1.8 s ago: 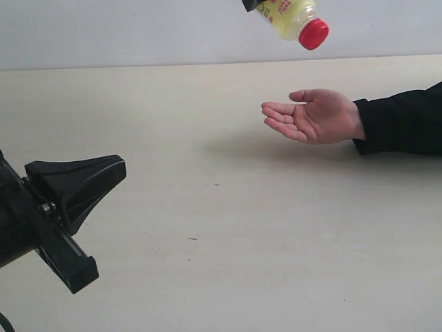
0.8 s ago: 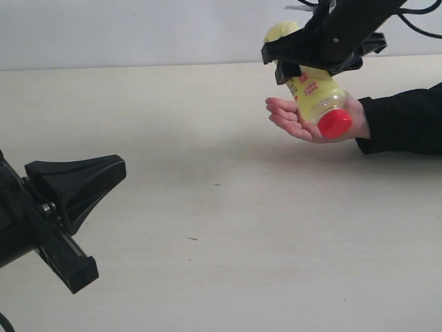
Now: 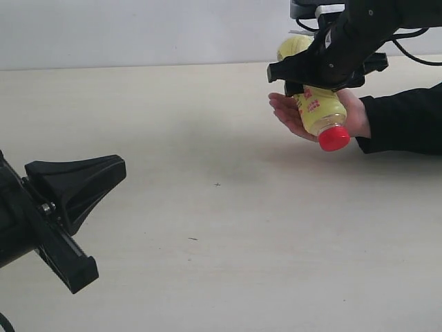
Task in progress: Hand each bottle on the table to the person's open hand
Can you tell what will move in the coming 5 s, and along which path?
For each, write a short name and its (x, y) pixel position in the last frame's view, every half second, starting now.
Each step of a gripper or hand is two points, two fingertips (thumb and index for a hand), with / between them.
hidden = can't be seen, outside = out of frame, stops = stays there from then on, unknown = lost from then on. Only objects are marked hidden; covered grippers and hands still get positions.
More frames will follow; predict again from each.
yellow bottle with red cap: (314, 92) (317, 97) (320, 102) hidden hidden hidden hidden hidden hidden hidden hidden
person's hand: (300, 87)/(269, 96) (307, 89)/(275, 101) (314, 90)/(280, 105) outside outside outside outside outside outside outside outside
robot's left gripper: (126, 165)/(126, 166) (126, 165)/(126, 166) (126, 165)/(126, 166) (126, 165)/(126, 166) (126, 166)/(127, 166) (126, 166)/(127, 167) (126, 166)/(127, 167) (76, 142)/(77, 143) outside outside outside
robot's right gripper: (286, 92)/(325, 87) (282, 92)/(328, 86) (290, 61)/(339, 51) (345, 12)/(348, 11) (386, 27)/(387, 27) (414, 50)/(414, 50) stops

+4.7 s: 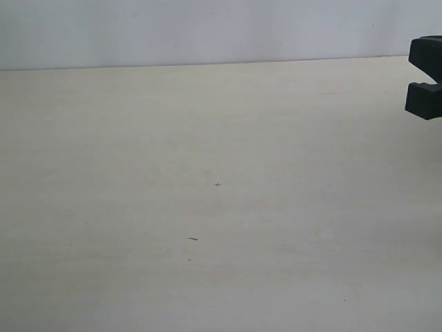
person's hand: outside outside outside (323, 61)/(308, 53) (304, 84)/(281, 87) (298, 87)/(273, 93) (315, 58)/(297, 54) outside outside outside outside
robot's right gripper: (413, 52)/(414, 51) (413, 52)/(414, 51) (413, 52)/(414, 51) (413, 52)/(414, 51) (418, 47)/(419, 47) outside outside outside outside outside outside

